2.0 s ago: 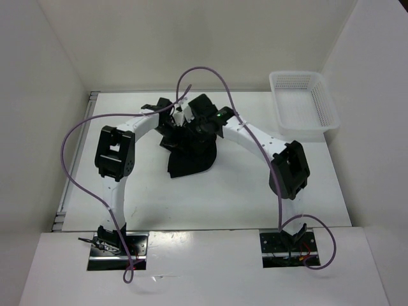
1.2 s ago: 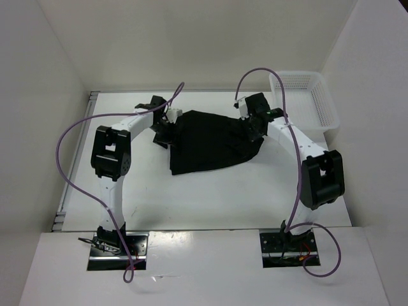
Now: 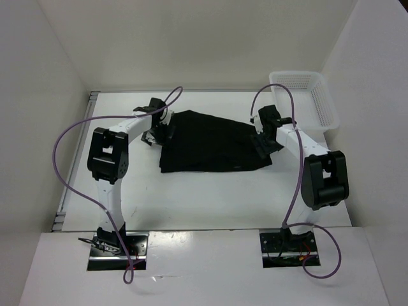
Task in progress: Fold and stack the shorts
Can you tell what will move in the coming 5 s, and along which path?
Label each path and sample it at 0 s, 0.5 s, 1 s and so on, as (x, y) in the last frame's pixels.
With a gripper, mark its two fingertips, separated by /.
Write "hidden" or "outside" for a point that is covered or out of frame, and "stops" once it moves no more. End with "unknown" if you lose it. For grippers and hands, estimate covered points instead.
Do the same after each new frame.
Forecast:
black shorts: (210, 143) (207, 145) (201, 139) (195, 131) (194, 129) (193, 129) (193, 130) (193, 131) (195, 134) stops
robot's left gripper: (151, 145)/(166, 149) (168, 131)/(183, 137) (171, 139)/(185, 144) (161, 126)/(176, 130) (161, 127)/(176, 130) (161, 127)/(176, 131) (161, 128)/(176, 132) (162, 129)/(177, 133) (161, 132)/(177, 136) (163, 134)/(178, 139) (162, 136)/(177, 141)
robot's right gripper: (264, 157)/(277, 150) (238, 136)/(238, 136) (229, 145)/(229, 145) (217, 128)/(217, 128) (200, 139)/(200, 139) (202, 164)/(202, 164) (201, 146)/(201, 146) (224, 153)/(224, 153) (220, 144)/(220, 144) (241, 142)/(258, 141) (239, 147)/(254, 146)

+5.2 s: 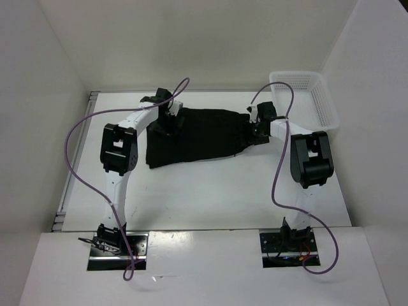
black shorts: (195, 136) (195, 135) (196, 135) (195, 134) (181, 135) (169, 137) (164, 137) (161, 137) stops
robot's left gripper: (161, 136)/(177, 141) (161, 136)/(176, 141) (157, 138)/(173, 142) (147, 144)/(164, 146) (157, 144)/(163, 144) (159, 145)/(163, 145) (144, 144)/(157, 142) (121, 139)/(136, 134) (153, 117)/(169, 119) (149, 136)/(164, 136) (152, 151)/(165, 150)
robot's right gripper: (239, 145)/(254, 144) (247, 143)/(247, 143) (248, 139)/(248, 139) (244, 135)/(244, 135) (212, 118)/(213, 118) (167, 134)/(167, 133) (164, 136)/(165, 135) (140, 152)/(144, 137) (174, 136)/(181, 123) (184, 133)/(192, 123) (182, 142)/(190, 132)

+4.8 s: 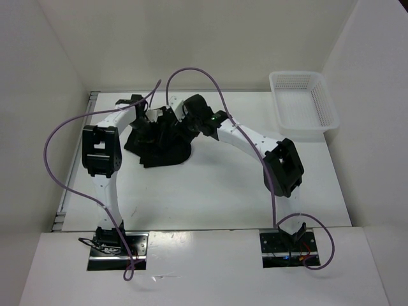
black shorts: (160, 138) (160, 138) (159, 138) (158, 138) (156, 138) (153, 138) (153, 138) (153, 138) (155, 139) (163, 143) (173, 147)
robot's left gripper: (149, 150)/(165, 150) (159, 150)/(159, 150) (149, 133)/(149, 133) (139, 139)/(139, 139) (130, 162)/(130, 162) (123, 143)/(123, 143) (118, 156)/(123, 156) (112, 146)/(123, 143) (117, 130)/(131, 127) (123, 129)/(134, 127) (143, 133)/(156, 132)
robot's right gripper: (182, 137)/(190, 126) (183, 148)/(191, 139) (187, 150)/(191, 145) (190, 150)/(190, 150) (186, 151)/(186, 151) (184, 155)/(184, 155) (177, 165)/(180, 155) (174, 164)/(178, 155) (176, 157)/(176, 157) (183, 161)/(183, 161) (199, 173)/(199, 166)

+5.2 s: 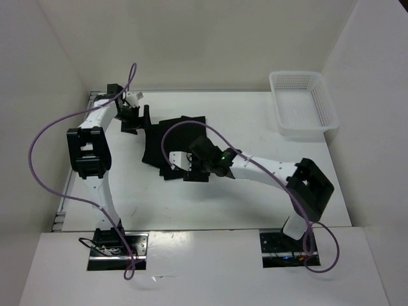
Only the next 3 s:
robot's left gripper: (138, 133)/(153, 131) (137, 145)/(150, 142) (146, 158)/(152, 157) (147, 166)/(149, 166) (135, 157)/(151, 155) (87, 143)/(108, 139) (69, 153)/(93, 147)
robot's right gripper: (195, 176)/(196, 159) (189, 134)/(194, 127) (191, 136)/(196, 132) (195, 133)/(200, 131) (192, 123)/(203, 117) (252, 102)/(269, 94) (274, 123)/(293, 117)

